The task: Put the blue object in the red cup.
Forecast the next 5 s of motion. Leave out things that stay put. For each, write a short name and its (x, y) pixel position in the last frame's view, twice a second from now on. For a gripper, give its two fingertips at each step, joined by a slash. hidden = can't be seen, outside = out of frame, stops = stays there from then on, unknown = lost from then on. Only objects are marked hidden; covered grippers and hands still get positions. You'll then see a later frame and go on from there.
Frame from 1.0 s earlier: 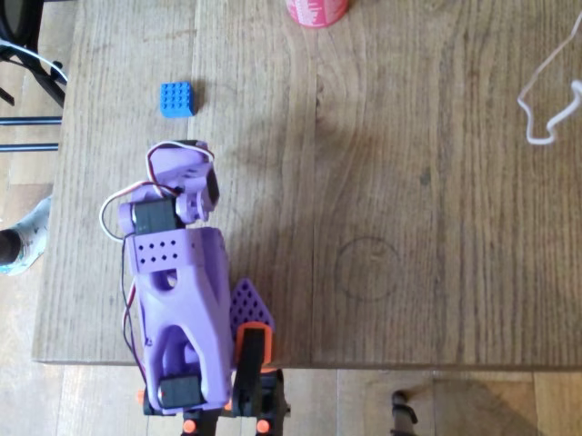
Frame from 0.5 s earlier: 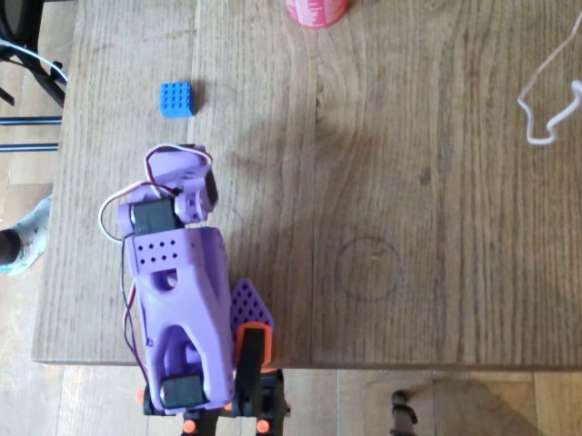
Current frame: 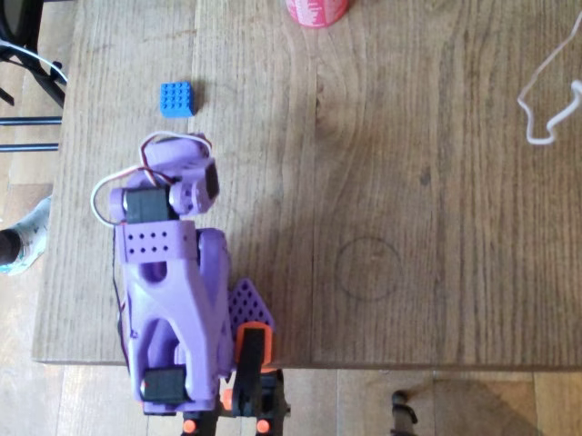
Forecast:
blue toy brick: (177, 99) hidden (177, 99) (177, 99) (177, 99) (177, 99) (177, 99) (178, 98) (179, 92) (180, 85) (181, 82)
purple robot gripper: (195, 204)/(194, 213) (184, 153)/(182, 160) (165, 96)/(164, 104) (166, 78)/(164, 89) (175, 67)/(168, 107) (178, 54)/(174, 130) (191, 66)/(185, 138) (185, 71)/(181, 137) (184, 69)/(180, 125) (183, 67)/(180, 112) (183, 65)/(179, 104)

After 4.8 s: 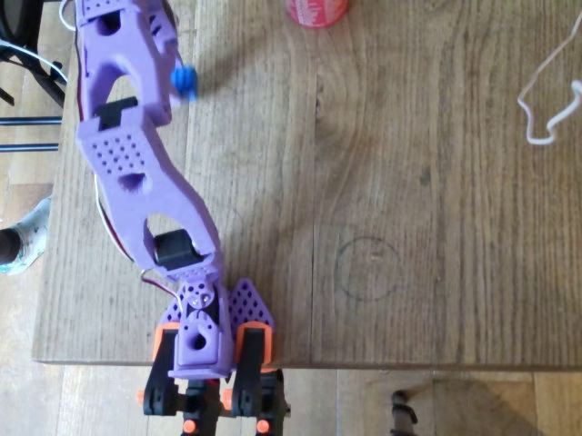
purple robot gripper: (183, 65)/(179, 104) outside outside outside outside outside outside outside (174, 80)/(172, 91) (197, 173)/(196, 183) (210, 208)/(208, 216)

